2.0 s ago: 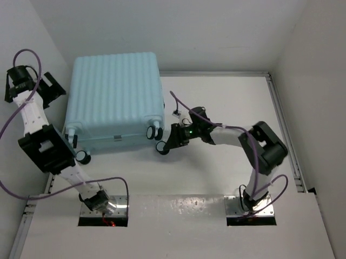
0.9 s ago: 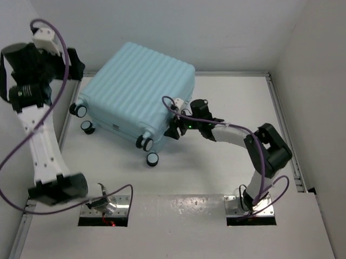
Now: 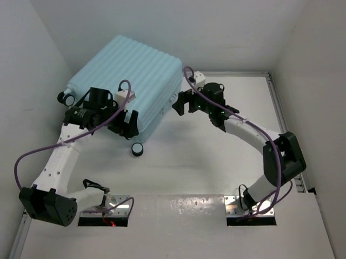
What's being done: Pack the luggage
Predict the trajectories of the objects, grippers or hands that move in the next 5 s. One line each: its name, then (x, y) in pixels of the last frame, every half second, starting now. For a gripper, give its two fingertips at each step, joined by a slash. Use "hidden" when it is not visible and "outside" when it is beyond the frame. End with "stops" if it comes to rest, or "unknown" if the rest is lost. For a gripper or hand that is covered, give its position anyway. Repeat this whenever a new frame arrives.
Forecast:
light blue hard-shell suitcase: (125, 89) (125, 89) (125, 89) (125, 89) (125, 89) (126, 89) (128, 95) (130, 100) (130, 94) (129, 86) (127, 86)
robot's left gripper: (122, 124)/(137, 132) (124, 126)/(137, 130) (127, 129)/(136, 133) (127, 130)/(136, 133) (128, 130)/(137, 133) (127, 129)/(136, 133) (125, 133)/(132, 140) (115, 142)/(120, 151) (106, 141)/(111, 149) (93, 123)/(99, 130) (87, 122)/(93, 129)
robot's right gripper: (174, 104)/(188, 98) (182, 115)/(185, 113) (167, 115)/(171, 112) (161, 113)/(166, 109) (161, 111)/(161, 111) (163, 112)/(163, 112) (165, 119)/(165, 119) (167, 128)/(167, 128) (193, 111)/(193, 111) (192, 93)/(192, 93) (180, 77)/(180, 77)

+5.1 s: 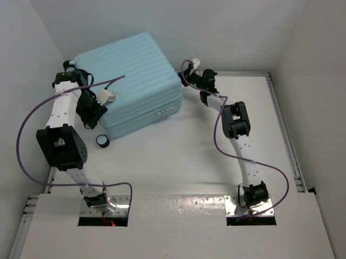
light blue hard-shell suitcase: (127, 86) (126, 85) (119, 83) (119, 83) (119, 83) (119, 83) (125, 81) (150, 88) (151, 91) stops
robot's left gripper: (87, 122)/(93, 129) (85, 122)/(96, 129) (65, 111)/(85, 109) (77, 57)/(96, 60) (77, 64)/(95, 61) (52, 66)/(65, 61) (86, 64)/(96, 59) (120, 62)/(129, 62) (112, 57)/(125, 60) (153, 82)/(161, 90) (150, 80)/(159, 88)
robot's right gripper: (177, 74)/(177, 74) (174, 79)/(181, 76) (169, 101)/(175, 98) (160, 124)/(161, 117) (178, 81)/(187, 80) (189, 85)/(193, 88) (195, 90)/(199, 95) (199, 87)/(203, 89) (191, 106)/(195, 104) (217, 81)/(219, 80) (207, 88)/(209, 84)

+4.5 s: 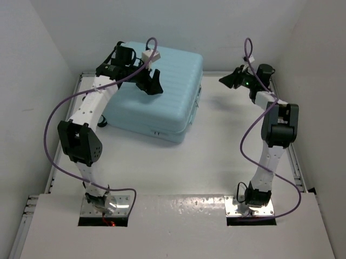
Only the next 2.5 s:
robot's right gripper: (219, 80)/(221, 78) (206, 88)/(208, 84) (203, 90)/(205, 85) (199, 90)/(200, 85) (198, 87)/(198, 87) (193, 110)/(193, 110)

